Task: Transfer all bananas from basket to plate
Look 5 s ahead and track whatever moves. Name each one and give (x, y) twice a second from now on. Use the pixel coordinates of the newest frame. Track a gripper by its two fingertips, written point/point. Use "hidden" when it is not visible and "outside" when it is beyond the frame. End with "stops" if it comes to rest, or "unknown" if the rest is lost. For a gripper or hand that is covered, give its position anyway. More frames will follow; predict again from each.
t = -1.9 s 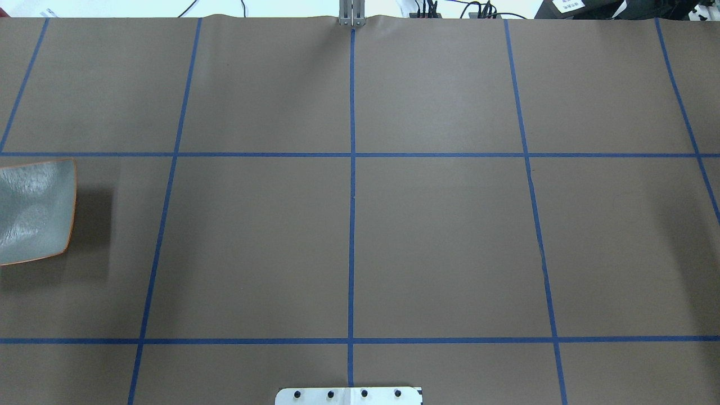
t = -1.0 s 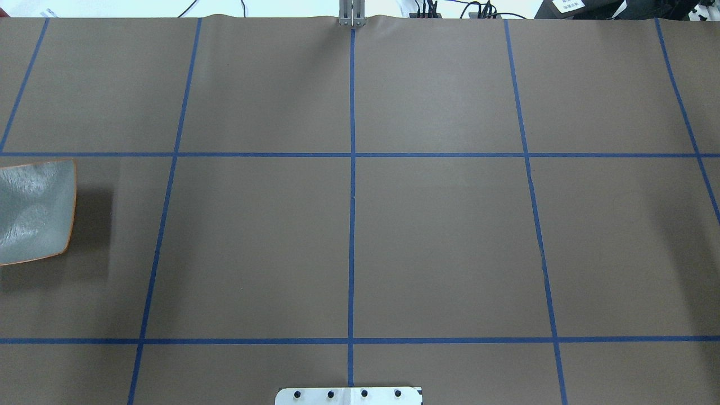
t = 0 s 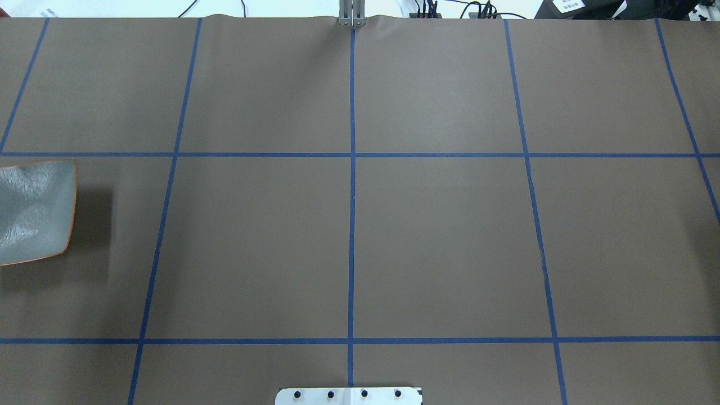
smooth yellow banana: hidden hidden hidden hidden hidden hidden (709, 79) (676, 84) (599, 83) (518, 95) (453, 121)
robot's left gripper: outside outside outside outside outside outside outside (105, 77)/(135, 84) (215, 106)/(255, 92) (266, 124)/(306, 94) (280, 140)/(318, 104)
robot's right gripper: outside outside outside outside outside outside outside (686, 85)/(703, 75) (589, 82)/(605, 71) (497, 93)/(514, 80) (407, 144)/(423, 128)

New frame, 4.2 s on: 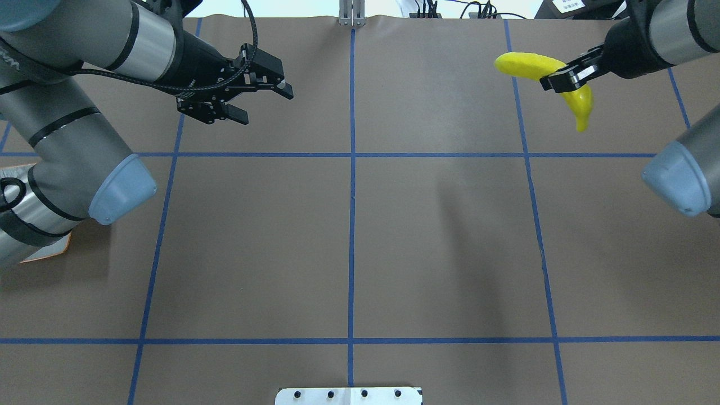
smooth yellow banana: (552, 81) (487, 108) (421, 134) (355, 161) (344, 161) (334, 164) (323, 167) (313, 171) (237, 193) (117, 202) (23, 220)
robot's left gripper: (249, 118)/(290, 95) (273, 132)/(312, 98) (286, 145)/(323, 107) (307, 153)/(342, 110) (317, 168)/(350, 126) (329, 161)/(346, 141) (330, 157)/(344, 140) (298, 153)/(312, 137) (223, 172)/(238, 158) (107, 175)/(122, 163) outside/(14, 180)
robot's right gripper: (544, 83)/(560, 72) (450, 114)/(466, 99) (385, 160)/(401, 143) (358, 181)/(375, 163) (346, 182)/(363, 164) (345, 181)/(362, 164) (334, 183)/(371, 151) (353, 156)/(402, 126) (424, 114)/(472, 96) (521, 105)/(570, 96) (617, 116)/(663, 97)

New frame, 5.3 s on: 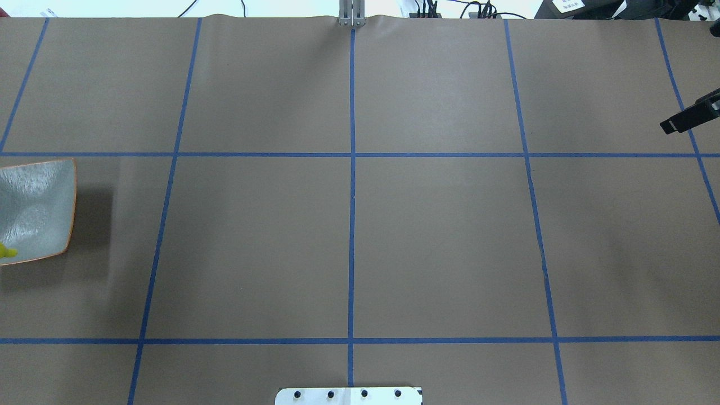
smooth yellow banana: (3, 249) (3, 242) (5, 212) (14, 185) (30, 139) (25, 134) stops
robot's left gripper: outside outside outside/(8, 173) outside/(11, 170) outside/(12, 169) outside/(17, 164) outside/(17, 150) outside outside outside (22, 122)/(50, 143)
robot's right gripper: (670, 126)/(712, 103) (683, 128)/outside (682, 126)/outside (682, 126)/outside (682, 126)/outside (686, 124)/outside outside outside outside outside outside

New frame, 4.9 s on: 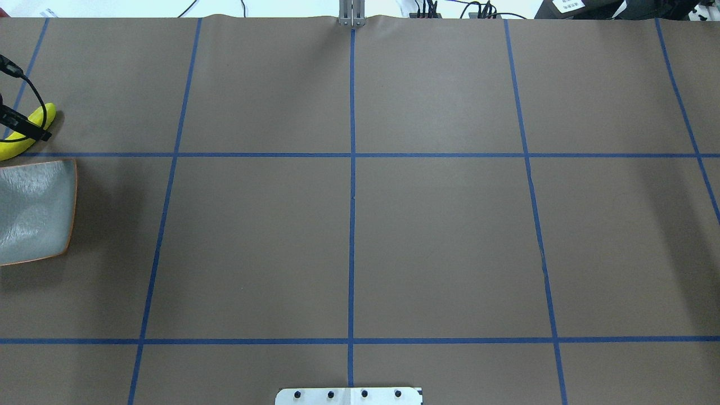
smooth yellow banana: (25, 134) (25, 134) (25, 134) (25, 134) (21, 132) (18, 133) hidden hidden (19, 206) (24, 208) (28, 209)
robot's left gripper: (17, 118)/(47, 138) (6, 123)/(32, 145) outside/(22, 143) outside/(23, 147) (4, 137)/(21, 150) (4, 142)/(14, 150) outside outside outside outside/(14, 200) outside/(13, 188)

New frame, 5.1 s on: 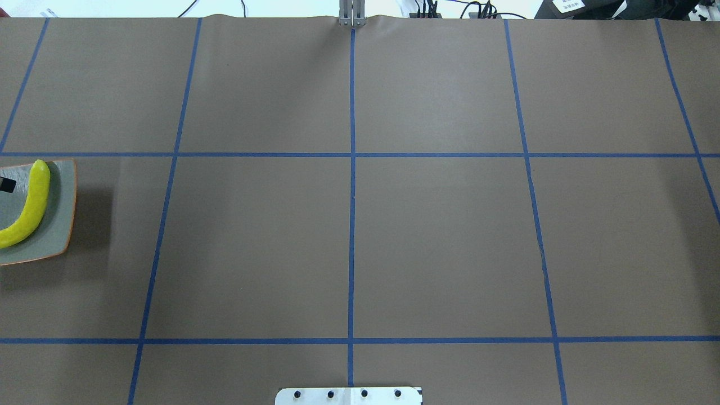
dark-tipped yellow banana: hidden hidden hidden hidden hidden hidden hidden hidden hidden (718, 99) (636, 90)
robot's left gripper: outside/(13, 187) outside/(15, 181) outside/(16, 179) outside/(17, 178) outside/(16, 177) outside/(15, 176) outside/(15, 176) outside/(16, 176) (3, 145)/(39, 157) (128, 137)/(159, 152) (246, 153)/(281, 160)
robot's right gripper: outside outside outside outside outside outside outside outside outside outside (639, 67)/(656, 80)

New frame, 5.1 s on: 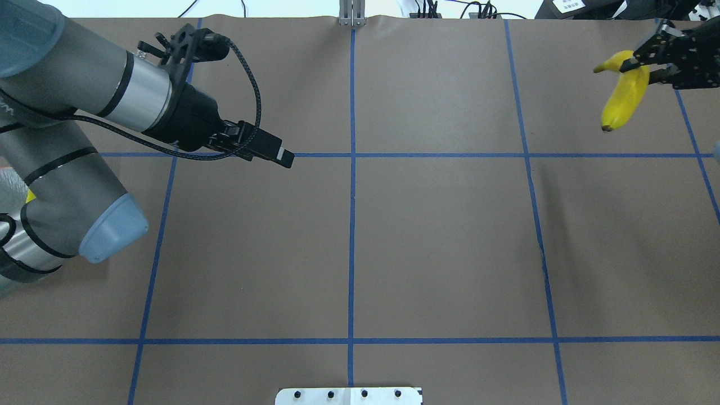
dark-tipped yellow banana: (626, 89) (500, 92) (411, 129) (367, 158) (348, 175) (338, 177) (336, 177) (315, 173) (261, 167) (144, 171) (67, 191)
robot's left gripper: (255, 155)/(291, 162) (291, 171)/(328, 178) (300, 185)/(339, 190) (308, 201)/(349, 202) (312, 205)/(353, 207) (319, 210)/(353, 212) (333, 216)/(348, 218) (324, 216)/(339, 217) (260, 202)/(274, 202) (142, 205)/(154, 208) (54, 225)/(67, 232)
robot's right gripper: (622, 64)/(638, 77) (497, 66)/(514, 81) (406, 102)/(424, 118) (362, 132)/(381, 146) (348, 148)/(367, 162) (338, 147)/(357, 162) (334, 144)/(356, 160) (333, 129)/(378, 158) (410, 100)/(451, 130) (501, 117)/(545, 134) (596, 134)/(645, 140)

